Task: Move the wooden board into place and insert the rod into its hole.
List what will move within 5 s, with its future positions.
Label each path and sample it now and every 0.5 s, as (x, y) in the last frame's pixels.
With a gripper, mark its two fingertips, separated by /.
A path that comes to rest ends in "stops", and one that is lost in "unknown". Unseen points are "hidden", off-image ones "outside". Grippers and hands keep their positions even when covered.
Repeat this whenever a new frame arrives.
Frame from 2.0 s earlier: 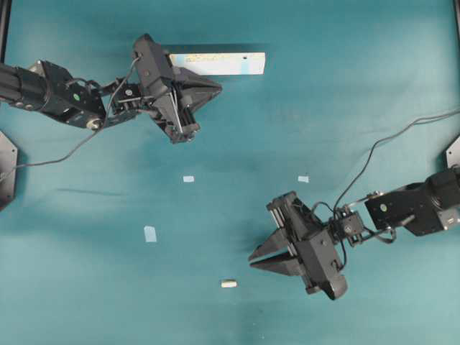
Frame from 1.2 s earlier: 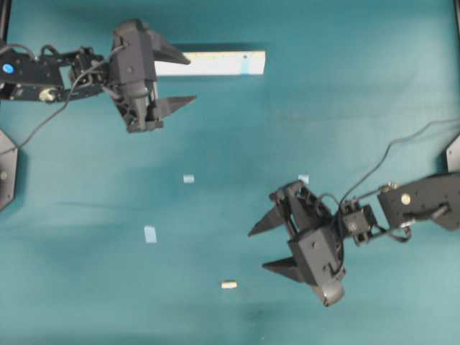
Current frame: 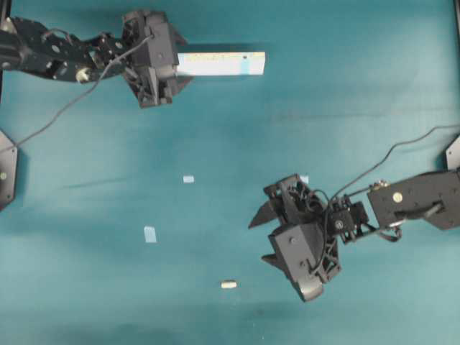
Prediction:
white wooden board: (203, 64) (203, 64) (207, 60) (229, 92) (247, 145) (251, 165) (250, 169) (250, 168) (250, 173) stops
robot's left gripper: (183, 37)/(191, 82) (185, 46)/(191, 78) (192, 55)/(194, 70) (214, 88)/(215, 103) (231, 144)/(231, 159) (232, 160)/(232, 175) (231, 162)/(231, 176) (231, 162)/(231, 176) (231, 167)/(232, 181) (232, 162)/(232, 189) (234, 163)/(235, 189)

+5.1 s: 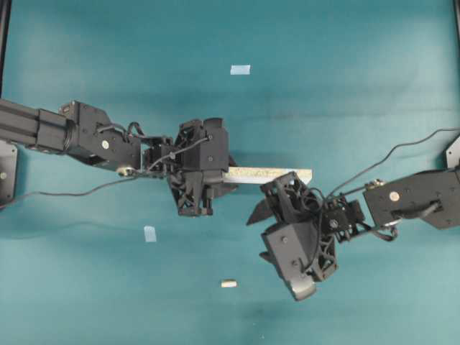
robot's left gripper: (233, 162)/(233, 190) (227, 160)/(228, 192) (217, 159)/(217, 190) (216, 158)/(216, 190) (216, 154)/(216, 194) stops
robot's right gripper: (258, 266)/(243, 224) (248, 261)/(242, 217) (213, 296)/(214, 252) (210, 305)/(213, 263) (207, 305)/(210, 264) (206, 305)/(211, 264) (206, 297)/(209, 273) (207, 298)/(209, 274) (210, 297)/(212, 275) (214, 286)/(215, 281) (210, 279)/(210, 274)

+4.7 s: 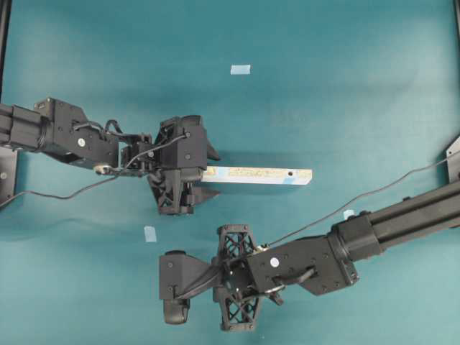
short wooden rod: hidden hidden (226, 205) (242, 192) (246, 190) (257, 189) (274, 178) (288, 163) (287, 165) (285, 170) (286, 171)
robot's left gripper: (215, 154)/(216, 195) (215, 154)/(215, 195) (214, 154)/(215, 195) (215, 154)/(215, 196) (218, 155)/(219, 191) (218, 163)/(219, 187) (221, 168)/(221, 182) stops
robot's right gripper: (216, 284)/(216, 280) (203, 267)/(204, 262) (216, 209)/(217, 203) (242, 194)/(242, 189) (244, 193)/(243, 188) (251, 189)/(251, 184) (273, 183)/(272, 178) (299, 156)/(299, 152) (288, 167)/(287, 163) (287, 173)/(286, 168) (288, 173)/(287, 168)

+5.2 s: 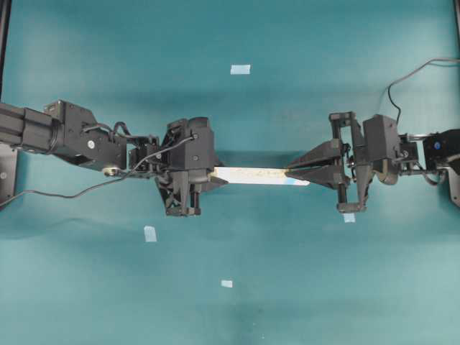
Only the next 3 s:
robot's left gripper: (222, 169)/(222, 183) (222, 169)/(222, 183) (222, 170)/(222, 184) (222, 170)/(222, 184) (222, 170)/(222, 184) (222, 171)/(222, 185) (221, 166)/(221, 193)
robot's right gripper: (290, 173)/(290, 169) (298, 177)/(298, 172) (298, 179)/(298, 175) (296, 180)/(296, 175) (295, 193)/(295, 164) (306, 189)/(306, 148) (314, 185)/(314, 143)

